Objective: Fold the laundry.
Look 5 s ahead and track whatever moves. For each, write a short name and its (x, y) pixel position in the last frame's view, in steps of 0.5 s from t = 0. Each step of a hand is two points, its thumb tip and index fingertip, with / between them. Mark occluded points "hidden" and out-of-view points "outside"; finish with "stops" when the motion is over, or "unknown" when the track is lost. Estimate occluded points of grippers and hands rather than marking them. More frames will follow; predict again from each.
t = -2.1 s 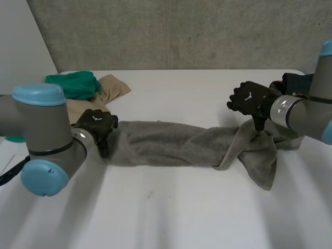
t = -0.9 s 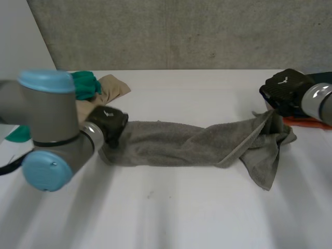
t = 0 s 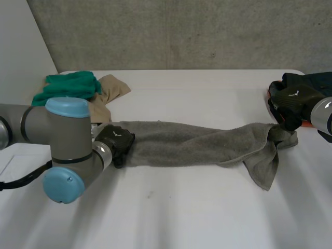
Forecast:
grey towel: (199, 146) (185, 142) (180, 143) (181, 133) (178, 113) (173, 98) (157, 108) (141, 117) (153, 103) (179, 132) (171, 42)
left robot hand: (119, 165)/(131, 144) (116, 122)/(125, 109) (114, 113)/(124, 91) (107, 98)/(117, 74) (94, 54)/(100, 39) (84, 21)/(88, 13) (86, 34)/(92, 21) (89, 48)/(96, 29) (50, 44)/(49, 29) (93, 95)/(99, 86) outside
right robot hand: (285, 128)/(278, 120) (281, 129)/(275, 122) (269, 136)/(262, 127) (270, 108)/(263, 99) (282, 53)/(277, 45) (283, 17)/(279, 10) (239, 60)/(233, 52) (195, 104)/(188, 94) (251, 62)/(248, 51) (258, 113)/(246, 103) (275, 25)/(270, 12)

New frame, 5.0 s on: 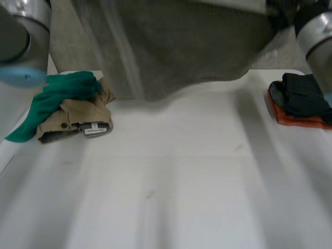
grey towel: (171, 42) (178, 77) (185, 112) (189, 155) (190, 141) (191, 134) (193, 133) (194, 132) (195, 109) (195, 80) (193, 108)
left robot hand: outside outside (73, 122)/(77, 112) (59, 186)/(66, 176) (85, 121)/(92, 104) (103, 114)/(114, 77) (109, 117)/(121, 79) (114, 119)/(127, 81) (102, 80)/(110, 54) (85, 30)/(88, 19) (84, 77)/(90, 63)
right robot hand: (275, 25)/(270, 12) (278, 83)/(274, 71) (282, 141)/(278, 129) (311, 178)/(295, 168) (283, 121)/(271, 107) (281, 110)/(262, 81) (285, 101)/(272, 80) (288, 92)/(281, 79) (297, 64)/(291, 52) (307, 32)/(302, 19) (310, 78)/(300, 64)

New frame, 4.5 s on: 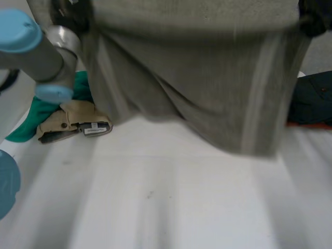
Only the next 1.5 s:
grey towel: (195, 80) (193, 108) (191, 135) (189, 162)
left robot hand: (85, 30)/(88, 19) (84, 77)/(90, 63) (84, 123)/(92, 108) (83, 170)/(94, 153)
right robot hand: (307, 32)/(302, 19) (310, 78)/(300, 64) (312, 124)/(298, 109) (315, 170)/(296, 154)

